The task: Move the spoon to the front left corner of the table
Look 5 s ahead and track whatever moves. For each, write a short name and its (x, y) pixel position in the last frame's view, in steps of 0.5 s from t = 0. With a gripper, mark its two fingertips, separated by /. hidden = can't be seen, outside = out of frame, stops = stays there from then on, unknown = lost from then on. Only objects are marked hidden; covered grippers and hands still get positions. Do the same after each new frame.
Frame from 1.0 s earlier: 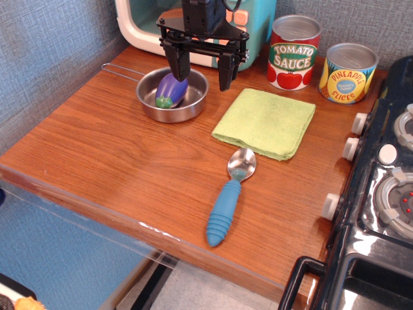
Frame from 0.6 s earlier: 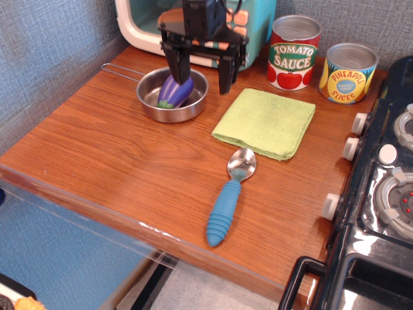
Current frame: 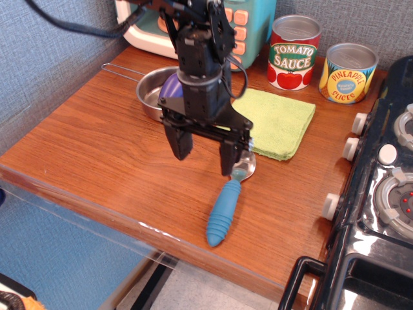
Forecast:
blue-handled spoon: (230, 196) (230, 196) (230, 196) (229, 196) (229, 193) (203, 148) (129, 88) (84, 93) (77, 124) (76, 128) (76, 129)
black robot gripper: (182, 158)/(226, 174) (188, 189)/(234, 209) (192, 209)/(237, 231) (199, 214)/(233, 230) (205, 216)/(231, 228) (177, 170)/(203, 178) (101, 105)/(122, 114) (55, 107)/(74, 116) (48, 136)/(68, 146) (45, 138)/(74, 149) (50, 113)/(82, 125)

